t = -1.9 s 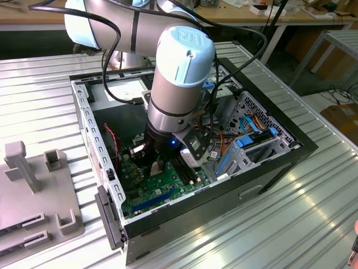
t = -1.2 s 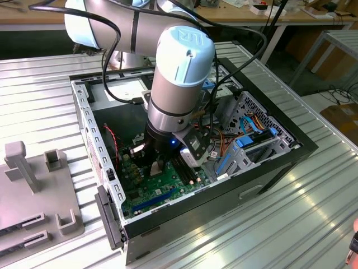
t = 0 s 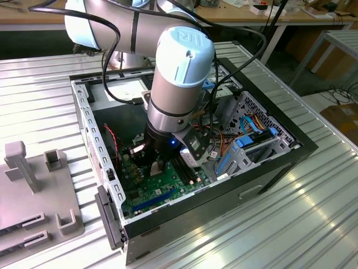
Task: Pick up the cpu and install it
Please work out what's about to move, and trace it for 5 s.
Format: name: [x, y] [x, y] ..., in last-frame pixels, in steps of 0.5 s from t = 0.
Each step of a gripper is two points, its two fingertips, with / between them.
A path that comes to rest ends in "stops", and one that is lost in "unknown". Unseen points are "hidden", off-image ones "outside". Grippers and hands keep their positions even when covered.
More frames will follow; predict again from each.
gripper: [160, 167]/[148, 170] [161, 166]/[147, 171] [161, 166]/[147, 171] [161, 165]/[147, 169] [162, 163]/[147, 168] [162, 163]/[147, 167] [158, 165]/[151, 167] [155, 166]/[155, 166] stops

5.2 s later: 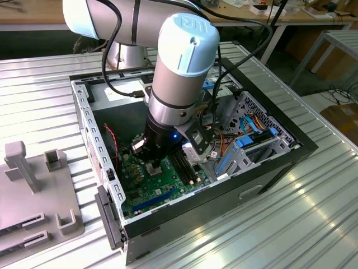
gripper: [155, 164]/[155, 164] [155, 164]/[155, 164] [158, 163]/[158, 163] [158, 163]/[158, 163] [158, 162]/[158, 162] [159, 160]/[158, 160] [159, 159]/[159, 159] [159, 157]/[159, 157] [160, 156]/[159, 156] stops

